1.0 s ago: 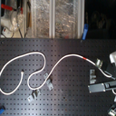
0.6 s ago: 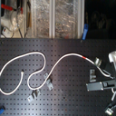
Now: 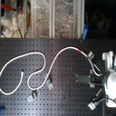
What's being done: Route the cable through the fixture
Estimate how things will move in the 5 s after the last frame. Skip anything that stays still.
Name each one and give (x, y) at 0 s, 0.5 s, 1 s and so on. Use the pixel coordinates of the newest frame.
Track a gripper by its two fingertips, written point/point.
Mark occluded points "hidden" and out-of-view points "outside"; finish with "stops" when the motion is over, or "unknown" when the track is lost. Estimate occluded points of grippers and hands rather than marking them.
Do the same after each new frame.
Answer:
white cable with red marker: (41, 69) (40, 69) (40, 68) (39, 68) (39, 68) (39, 68) (39, 68) stops
robot's right gripper: (99, 75)/(99, 74) (93, 79)/(93, 77) (91, 79)/(91, 78) (87, 76)/(87, 75) (85, 79)/(85, 78) (85, 77)/(85, 76) (84, 79)/(84, 78) (83, 77)/(83, 76) (83, 79)/(83, 78) (82, 81)/(82, 80) (82, 80)/(82, 78)

